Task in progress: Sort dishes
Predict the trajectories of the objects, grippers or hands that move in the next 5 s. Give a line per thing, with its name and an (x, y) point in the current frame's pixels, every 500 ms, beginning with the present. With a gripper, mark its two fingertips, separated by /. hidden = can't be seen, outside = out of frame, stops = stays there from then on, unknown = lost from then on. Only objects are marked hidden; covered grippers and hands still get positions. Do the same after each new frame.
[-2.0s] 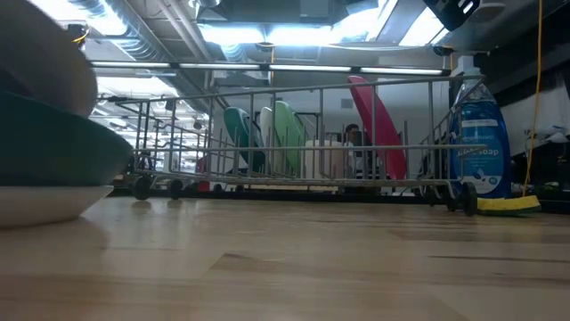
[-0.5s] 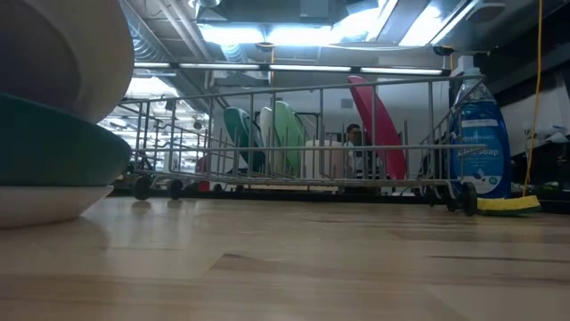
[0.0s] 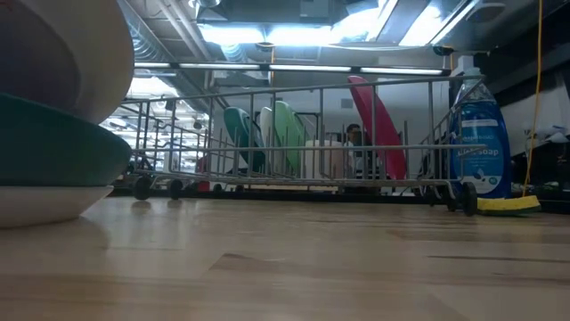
white plate: (31, 49) (33, 51) (39, 60) (46, 71) (48, 67) (53, 60) (57, 53) (63, 39) (69, 22) (189, 2) (191, 15)
gray plate: hidden hidden hidden (46, 157) (46, 157) (46, 157) (46, 157) (51, 157) (58, 157) stops

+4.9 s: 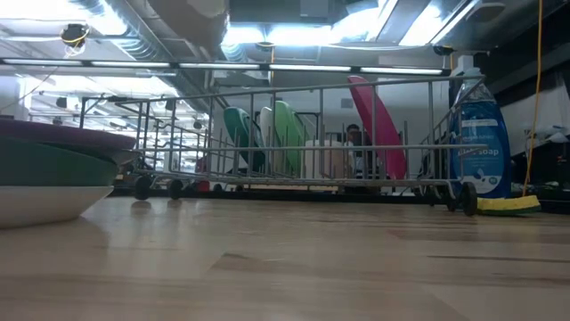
white plate: (189, 12) (208, 31) (215, 80) (214, 86) (213, 86) (209, 100) (214, 121) (216, 128) stops
wire dish rack: (305, 143) (305, 143) (307, 143) (311, 144) (316, 145) stops
left gripper: outside outside (218, 62)/(210, 61) (216, 61)/(208, 61) (214, 60)/(206, 62) (212, 74)/(204, 77) (217, 92)/(205, 94) (209, 80)/(197, 87) (196, 57)/(184, 70) (123, 32)/(100, 34) (75, 27)/(27, 22)

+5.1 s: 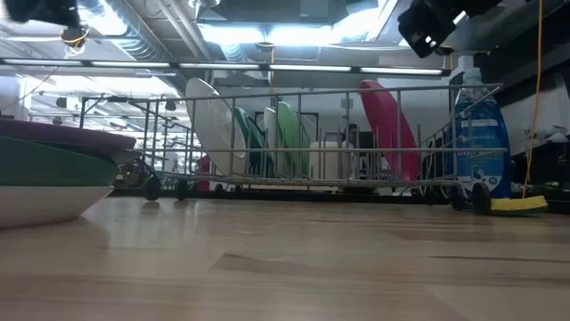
purple plate: (49, 142) (49, 142) (49, 142) (49, 142) (49, 142) (49, 142) (55, 141) (55, 137) (52, 133) (46, 122) (62, 76)
gray plate: (58, 157) (58, 157) (58, 157) (58, 157) (58, 157) (58, 157) (61, 155) (68, 150) (72, 146) (64, 152) (61, 152)
left gripper: (69, 27)/(18, 21) (38, 38)/(7, 39) (20, 45)/(0, 49) outside outside outside outside outside outside outside outside
right gripper: (422, 59)/(398, 21) (425, 61)/(398, 22) (427, 62)/(398, 22) (427, 62)/(398, 22) (427, 62)/(398, 22) (426, 62)/(398, 22) (426, 62)/(398, 22) (426, 62)/(398, 22) (426, 62)/(398, 22) (424, 62)/(394, 25) (397, 57)/(360, 17)

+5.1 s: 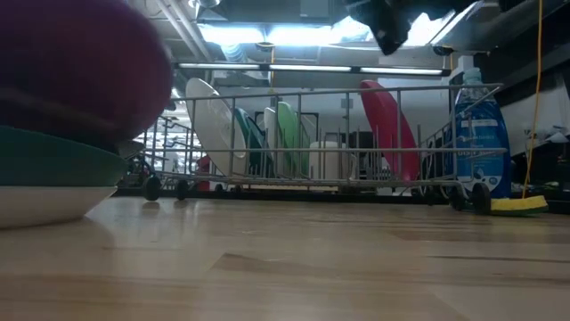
purple plate: (67, 68) (132, 39) (216, 14) (311, 4) (322, 36) (330, 60) (342, 72) (350, 84) (348, 107) (348, 117) (360, 86)
left gripper: outside outside outside outside (324, 0)/(322, 4) (326, 3)/(323, 10) (336, 13)/(333, 19) (341, 25)/(338, 32) (340, 50)/(336, 58) (344, 58)/(339, 65) (354, 27)/(349, 34)
right gripper: (387, 54)/(348, 11) (398, 35)/(374, 4) (420, 21)/(402, 1) (459, 22)/(430, 8) (466, 31)/(437, 20) stops

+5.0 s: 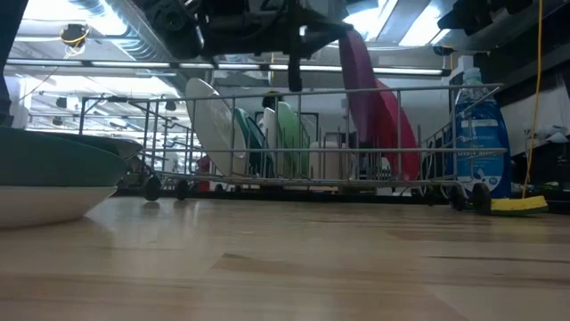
purple plate: (360, 86) (361, 112) (358, 119) (356, 126) (354, 132) stops
left gripper: (354, 27)/(349, 34) (353, 59)/(348, 65) (348, 68)/(341, 77) (344, 78)/(334, 89) (339, 86)/(328, 99) (340, 85)/(330, 98) (343, 86)/(332, 98) (308, 69)/(298, 86) (273, 52)/(264, 75) (209, 61)/(199, 78) (137, 76)/(125, 84)
right gripper: (468, 34)/(436, 23) (468, 34)/(437, 23) (469, 35)/(438, 24) (469, 36)/(439, 26) (470, 37)/(439, 27) (470, 37)/(439, 27) (470, 37)/(439, 27) (473, 40)/(442, 27) (476, 42)/(446, 27) (448, 51)/(414, 35) (412, 62)/(375, 46)

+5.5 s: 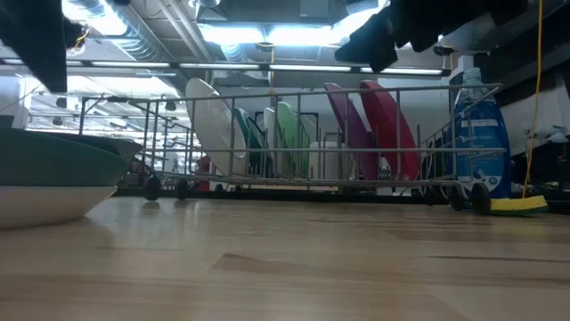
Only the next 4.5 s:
left gripper: (66, 92)/(52, 91) (95, 156)/(73, 154) (100, 155)/(81, 153) (102, 107)/(89, 108) (75, 99)/(66, 100) (56, 129)/(43, 129) (45, 156)/(26, 153) (44, 160)/(21, 157) (47, 155)/(28, 152) (50, 149)/(35, 147)
right gripper: (376, 72)/(335, 56) (375, 78)/(334, 65) (375, 78)/(334, 65) (375, 78)/(334, 65) (375, 78)/(334, 65) (374, 78)/(336, 63) (374, 78)/(338, 61) (367, 80)/(329, 59) (349, 83)/(308, 56) (331, 86)/(286, 53)

